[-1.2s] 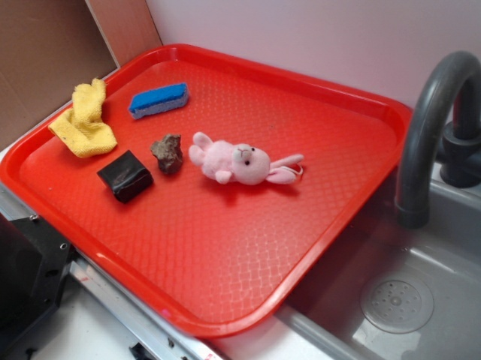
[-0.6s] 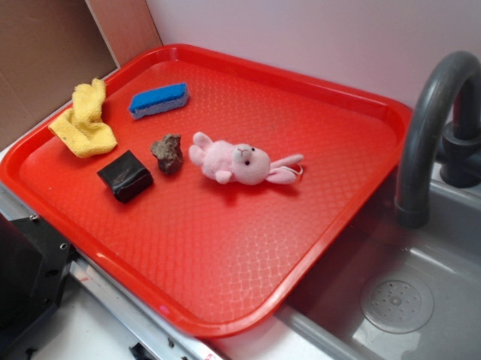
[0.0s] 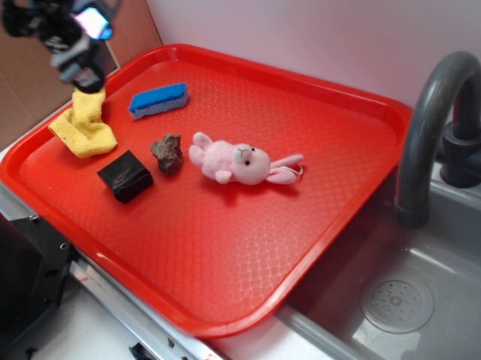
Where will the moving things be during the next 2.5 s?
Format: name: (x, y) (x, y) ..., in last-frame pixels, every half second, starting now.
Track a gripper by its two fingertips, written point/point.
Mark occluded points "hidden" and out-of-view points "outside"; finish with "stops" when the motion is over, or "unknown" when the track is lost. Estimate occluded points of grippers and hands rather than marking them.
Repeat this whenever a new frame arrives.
pink plush bunny: (239, 162) (239, 162) (239, 163) (241, 163) (244, 164) (195, 119)
robot's right gripper: (119, 38)/(116, 76) (210, 88)/(195, 132) (236, 124)/(219, 169) (253, 151)/(237, 195) (247, 159)/(239, 190) (169, 107)/(179, 129)

